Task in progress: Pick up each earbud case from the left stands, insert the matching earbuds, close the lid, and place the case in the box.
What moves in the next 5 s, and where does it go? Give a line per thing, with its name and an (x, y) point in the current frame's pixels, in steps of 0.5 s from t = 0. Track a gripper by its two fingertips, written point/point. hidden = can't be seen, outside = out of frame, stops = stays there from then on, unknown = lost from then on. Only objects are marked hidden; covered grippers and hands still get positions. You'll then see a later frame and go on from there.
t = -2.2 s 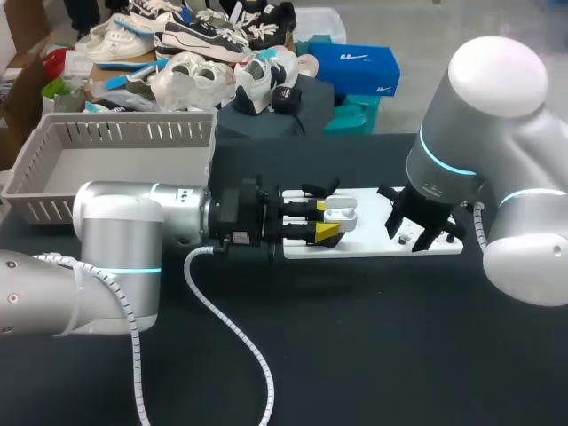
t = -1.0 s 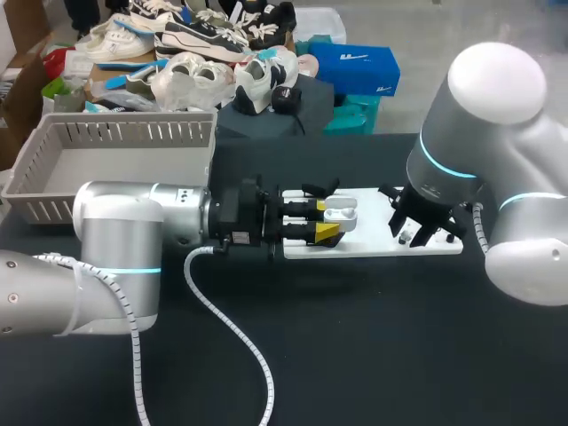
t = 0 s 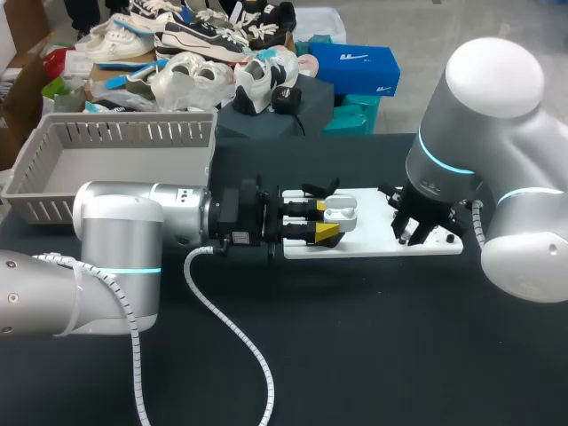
white earbud: (409, 230) (425, 220) (409, 198) (373, 193) (348, 194) (340, 198) (335, 202) (333, 205) stops
robot's right gripper: (404, 237)/(411, 242) (418, 227)/(427, 232) (406, 205)/(416, 208) (366, 195)/(376, 194) (346, 194)/(355, 194) (334, 204)/(344, 204) (332, 205)/(341, 205) (330, 207)/(340, 207) (331, 208)/(341, 208) stops

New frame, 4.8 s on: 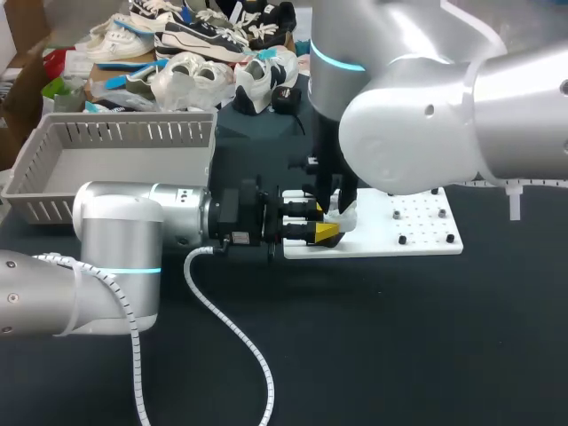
white earbud case: (340, 214) (340, 214) (340, 214) (340, 214) (340, 214) (331, 203) (315, 190) (272, 172) (222, 156) (192, 148) (184, 162)
robot's left gripper: (338, 215)/(338, 227) (338, 215)/(338, 227) (338, 215)/(338, 227) (338, 215)/(338, 227) (338, 215)/(338, 228) (338, 215)/(338, 227) (315, 186)/(315, 198) (269, 172)/(272, 182) (213, 156)/(219, 165) (189, 144)/(197, 151) (164, 165)/(173, 170)
robot's right gripper: (330, 210)/(339, 210) (322, 209)/(345, 208) (328, 185)/(376, 188) (347, 185)/(403, 195) (348, 198)/(403, 207) (348, 195)/(405, 204) (373, 207)/(433, 218) (383, 210)/(443, 223) stops

